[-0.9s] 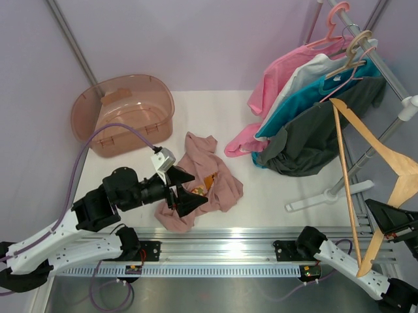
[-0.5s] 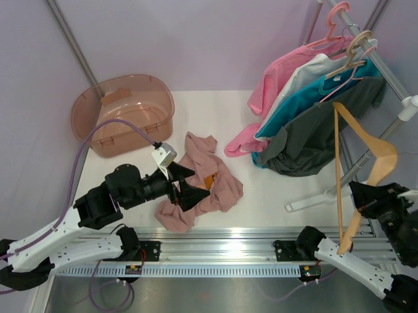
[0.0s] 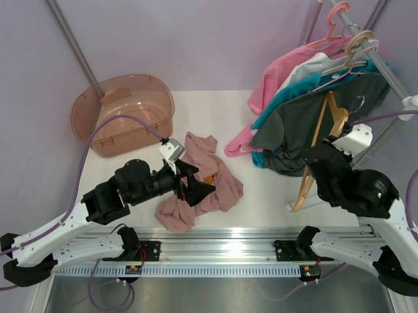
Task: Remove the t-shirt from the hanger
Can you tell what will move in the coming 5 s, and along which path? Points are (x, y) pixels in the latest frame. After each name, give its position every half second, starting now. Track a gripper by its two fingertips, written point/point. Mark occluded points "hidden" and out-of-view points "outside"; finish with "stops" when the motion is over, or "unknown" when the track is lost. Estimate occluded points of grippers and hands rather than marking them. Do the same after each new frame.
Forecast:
wooden hanger: (323, 143) (330, 131) (336, 132) (362, 147) (354, 149) (338, 131) (344, 122) (348, 116) (350, 116) (351, 117) (348, 112)
robot's left gripper: (199, 170)/(215, 187) (196, 170)/(212, 187) (192, 172)/(207, 189) (194, 175)/(209, 191) (195, 175)/(210, 190) (198, 176)/(214, 192) (205, 179)/(221, 195) (211, 180)/(227, 196) (210, 181)/(226, 197) (193, 169)/(215, 177) (183, 176)/(205, 178)
robot's right gripper: (318, 149)/(321, 150) (318, 129)/(320, 130) (326, 140)/(328, 142) (354, 159)/(355, 160) (342, 157)/(344, 159) (328, 133)/(331, 134) (342, 124)/(345, 125) (345, 117)/(347, 119) (344, 117)/(346, 119) (339, 113)/(365, 132) (293, 154)/(314, 160)

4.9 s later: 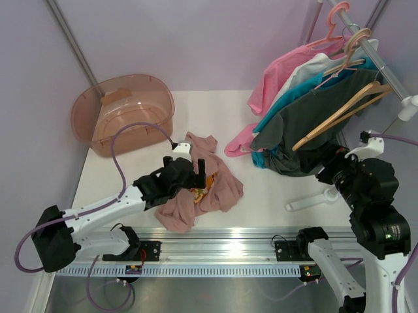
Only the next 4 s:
dusty pink t-shirt: (201, 185) (201, 182) (202, 113) (129, 89) (124, 103) (129, 113) stops
robot's left gripper: (182, 174)/(205, 176) (195, 182)/(198, 182) (190, 98)/(191, 98) (124, 59)/(125, 59) (129, 89)/(130, 89) (113, 101)/(135, 95) (153, 101)/(177, 98) (183, 156)/(202, 164) (188, 158)/(205, 170)
robot's right gripper: (299, 151)/(322, 158) (282, 165)/(299, 161) (275, 169)/(290, 163) (280, 182)/(295, 170) (280, 184)/(296, 172) (280, 178)/(296, 168) (264, 155)/(282, 155) (231, 164)/(252, 156) (234, 166)/(255, 158)

